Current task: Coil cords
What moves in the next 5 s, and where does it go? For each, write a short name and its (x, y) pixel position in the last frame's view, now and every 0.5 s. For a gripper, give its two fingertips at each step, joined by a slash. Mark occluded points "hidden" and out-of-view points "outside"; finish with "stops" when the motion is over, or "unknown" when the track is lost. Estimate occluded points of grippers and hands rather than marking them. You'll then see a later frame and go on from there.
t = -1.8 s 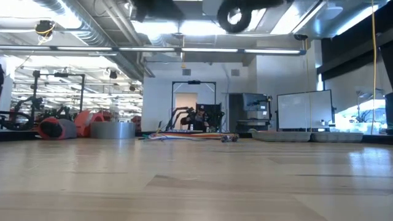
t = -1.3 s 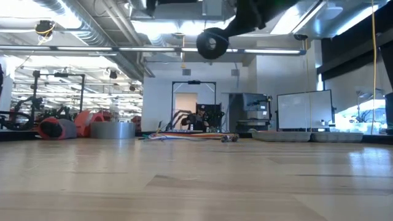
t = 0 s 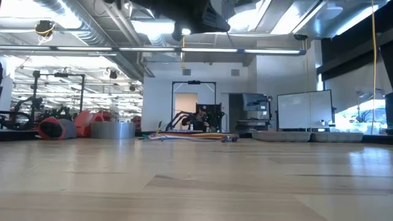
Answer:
black cord spool: hidden hidden hidden hidden hidden hidden hidden (229, 14) (212, 46) (209, 45) (200, 32)
blue cord: (246, 83) (243, 83) (267, 86) (269, 86) (269, 86) (269, 86) (250, 88) (221, 88) (181, 86) (184, 85) (195, 83)
robot's left gripper: (230, 46)/(230, 46) (229, 51)/(229, 51) (201, 59)/(201, 59) (231, 51)/(234, 49) (257, 54)/(264, 51) (263, 49)/(265, 48) (235, 69)/(235, 69) (180, 40)/(180, 40) (191, 14)/(191, 14) (189, 21)/(189, 21) outside
robot's right gripper: outside outside outside outside outside outside outside (239, 11)/(239, 11) (221, 39)/(221, 39) (219, 42)/(219, 42) (209, 28)/(209, 28)

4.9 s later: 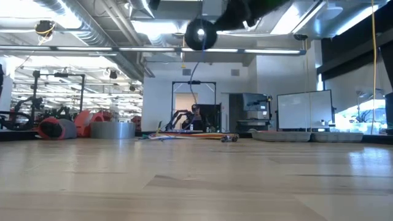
black cord spool: (201, 35) (195, 21) hidden hidden hidden hidden hidden hidden hidden hidden hidden
blue cord: (192, 83) (210, 83) (216, 83) (223, 83) (229, 83) (235, 83) (237, 83) (238, 83) (237, 83) (236, 83) (220, 87)
robot's left gripper: outside (216, 16)/(216, 16) (214, 25)/(214, 25) (211, 38)/(211, 38) (218, 45)/(221, 44) (226, 35)/(232, 32) (237, 28)/(241, 24) (235, 29)/(240, 24) (232, 30)/(238, 26) (241, 29)/(241, 29) (213, 40)/(213, 40)
robot's right gripper: (211, 33)/(211, 33) (206, 16)/(206, 16) outside outside outside outside outside outside outside outside outside

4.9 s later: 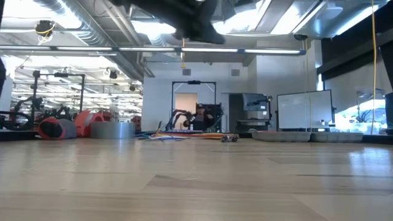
black cord spool: hidden (224, 5) (209, 23) (202, 13) hidden (208, 4) hidden hidden hidden hidden hidden
blue cord: (230, 86) (190, 88) (189, 83) (203, 83) (212, 85) (294, 72) (304, 70) (232, 81) (267, 77) (232, 80) (238, 76)
robot's left gripper: (224, 42)/(224, 42) (187, 12)/(187, 12) (199, 7)/(199, 7) outside (219, 25)/(219, 25) (218, 20)/(220, 17) (246, 8)/outside outside outside outside outside
robot's right gripper: outside outside (219, 22)/(219, 22) (212, 14)/(212, 14) outside outside outside outside outside stops

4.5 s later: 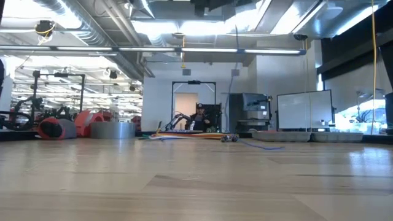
blue cord: (232, 80) (238, 76) (243, 73) (245, 71) (240, 71) (229, 74) (215, 80) (197, 84) (187, 85) (198, 84) (208, 83)
robot's left gripper: outside outside outside outside outside (237, 9)/(237, 9) (235, 24)/(235, 24) (216, 41)/(216, 41) (203, 9)/(203, 9) outside outside
robot's right gripper: outside outside outside outside outside outside outside outside outside (225, 17)/(225, 17) (217, 8)/(217, 8)

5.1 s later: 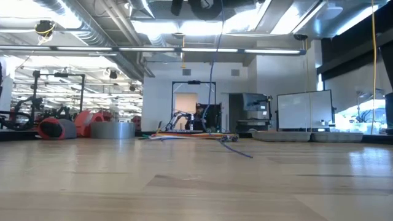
blue cord: (211, 83) (220, 75) (228, 68) (236, 46) (222, 51) (215, 33) hidden hidden hidden hidden (281, 43)
robot's left gripper: outside outside outside (239, 15)/(239, 15) (236, 21)/(236, 21) (218, 38)/(222, 35) outside outside outside outside outside
robot's right gripper: (217, 4)/(217, 4) outside outside outside outside outside stops

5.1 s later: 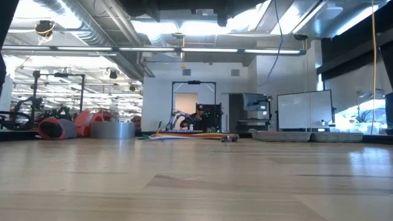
blue cord: (281, 43) (278, 40) (248, 22) (215, 11) (214, 14) (220, 21) (219, 30) (218, 39) (217, 43) (216, 26) (221, 22)
robot's left gripper: outside outside (258, 29)/(258, 29) (197, 26)/(197, 26) (195, 1)/(195, 1) (188, 12)/(188, 12) (187, 4)/(188, 4) outside (221, 14)/(221, 14) (219, 19)/(219, 19) (217, 24)/(217, 24)
robot's right gripper: outside outside outside outside (230, 26)/(230, 26) (224, 22)/(224, 22) (226, 23)/(226, 23) (215, 15)/(215, 15) outside outside outside

